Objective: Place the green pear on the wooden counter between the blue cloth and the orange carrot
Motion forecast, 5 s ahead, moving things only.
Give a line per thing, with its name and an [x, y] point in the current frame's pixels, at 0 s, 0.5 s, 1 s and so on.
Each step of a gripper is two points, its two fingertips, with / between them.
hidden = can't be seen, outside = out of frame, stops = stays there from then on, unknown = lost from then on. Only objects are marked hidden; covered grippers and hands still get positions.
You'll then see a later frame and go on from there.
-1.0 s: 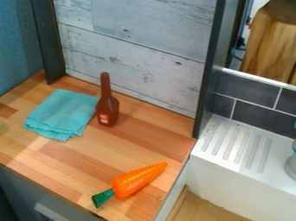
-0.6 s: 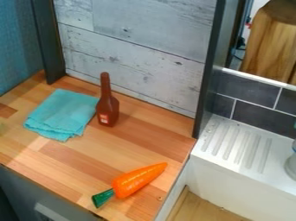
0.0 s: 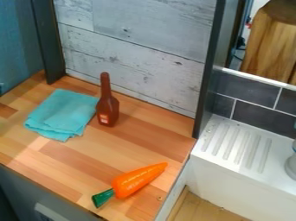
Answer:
green pear: hidden hidden hidden hidden hidden hidden [32, 118] [56, 142] [72, 158] [72, 161] [72, 161]
black robot gripper: outside outside outside outside outside outside [19, 109]/[28, 116] [43, 132]/[52, 139] [60, 149]/[69, 156] [58, 145]/[73, 158] [55, 125]/[76, 142]

